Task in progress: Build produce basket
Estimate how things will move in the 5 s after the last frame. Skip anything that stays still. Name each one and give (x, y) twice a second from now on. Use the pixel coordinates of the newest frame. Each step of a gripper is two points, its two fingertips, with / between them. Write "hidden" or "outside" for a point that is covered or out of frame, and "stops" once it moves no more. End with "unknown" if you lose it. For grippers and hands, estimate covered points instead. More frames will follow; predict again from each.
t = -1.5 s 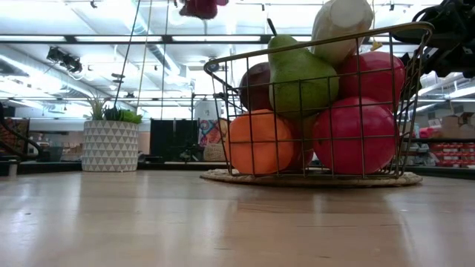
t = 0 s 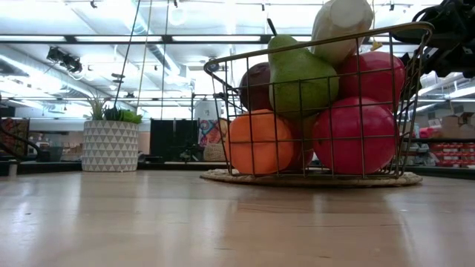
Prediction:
robot's left gripper: outside (248, 8)/outside (258, 50)/(269, 38) (263, 62)/(271, 50) (268, 68)/(275, 57) (268, 90)/(274, 79) (272, 85)/(280, 73) (267, 77)/(275, 58) (263, 28)/(263, 7) (203, 38)/(199, 12) (164, 64)/(157, 43)
robot's right gripper: (390, 36)/(371, 61) (390, 35)/(371, 60) (390, 35)/(371, 60) (390, 35)/(371, 60) (389, 35)/(371, 60) (389, 34)/(371, 59) (389, 31)/(371, 57) (389, 30)/(371, 56) (389, 30)/(371, 56) (395, 26)/(375, 53) (397, 36)/(377, 61)

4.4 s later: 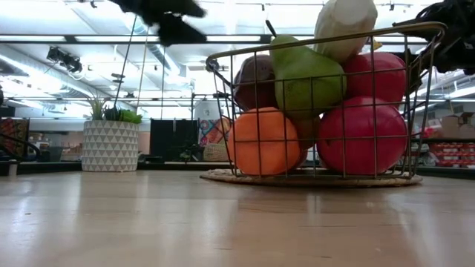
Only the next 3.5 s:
robot's left gripper: (214, 38)/(210, 12) (170, 62)/(163, 41) (140, 53)/(121, 24) (118, 56)/(82, 20) stops
robot's right gripper: (392, 27)/(372, 53) (397, 37)/(377, 62) stops

